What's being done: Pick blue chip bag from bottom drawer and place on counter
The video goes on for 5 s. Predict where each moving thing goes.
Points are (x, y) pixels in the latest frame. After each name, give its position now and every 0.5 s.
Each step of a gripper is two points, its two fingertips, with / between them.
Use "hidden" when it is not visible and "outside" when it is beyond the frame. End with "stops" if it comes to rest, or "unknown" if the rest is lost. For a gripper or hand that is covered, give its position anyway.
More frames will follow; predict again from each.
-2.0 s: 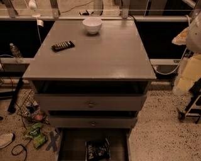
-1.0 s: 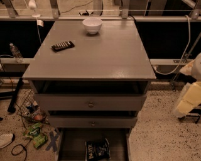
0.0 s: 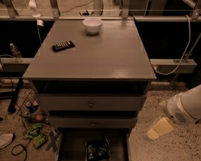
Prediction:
robot gripper with yellow fingers: (147, 139)/(160, 104) (141, 144)/(155, 114) (129, 150)/(143, 124) (128, 152)/(142, 127) (121, 157)/(135, 134) (115, 160)/(128, 139) (114, 159)/(127, 138) (111, 158)/(123, 139) (108, 158)/(121, 140) (107, 157)/(118, 141) (104, 157)/(115, 142)

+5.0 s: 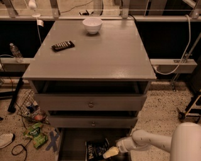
blue chip bag: (98, 151) (98, 151) (98, 151) (98, 151) (97, 152) (98, 152) (100, 151) (100, 149) (100, 146) (100, 143) (99, 138)
robot gripper with yellow fingers: (104, 157)/(115, 142) (100, 157)/(110, 142) (99, 157)/(108, 142) (98, 155)/(107, 140) (97, 153)/(104, 142) (100, 150)/(103, 144) (102, 148)/(103, 146) (103, 147)/(103, 145) (104, 145)/(103, 143) (103, 142)/(103, 140) (102, 137)/(102, 134)

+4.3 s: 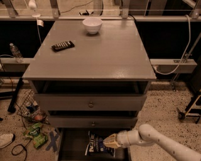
blue chip bag: (100, 144) (99, 140) (99, 135) (98, 131) (98, 127) (98, 123) (96, 117) (94, 110) (91, 103) (89, 96) (90, 89)
robot gripper with yellow fingers: (104, 144)/(103, 142) (103, 138)/(102, 136) (102, 133)/(101, 131) (100, 128)/(100, 126) (100, 125)/(100, 123) (99, 122)/(99, 119) (97, 116)/(97, 113) (95, 109)/(94, 106) (92, 102)/(91, 99) (90, 94)/(89, 91) (91, 86)/(90, 82)

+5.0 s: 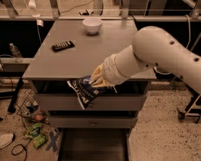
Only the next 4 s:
blue chip bag: (90, 89) (92, 72) (94, 56) (95, 45) (95, 52) (103, 58) (106, 60) stops
robot gripper with yellow fingers: (91, 86)/(90, 82) (93, 68)/(92, 64) (95, 50)/(94, 47) (97, 39)/(95, 35) (96, 42)/(94, 36) (103, 55)/(91, 18) (114, 58)/(102, 12) (128, 58)/(121, 11) (145, 59)/(146, 12)

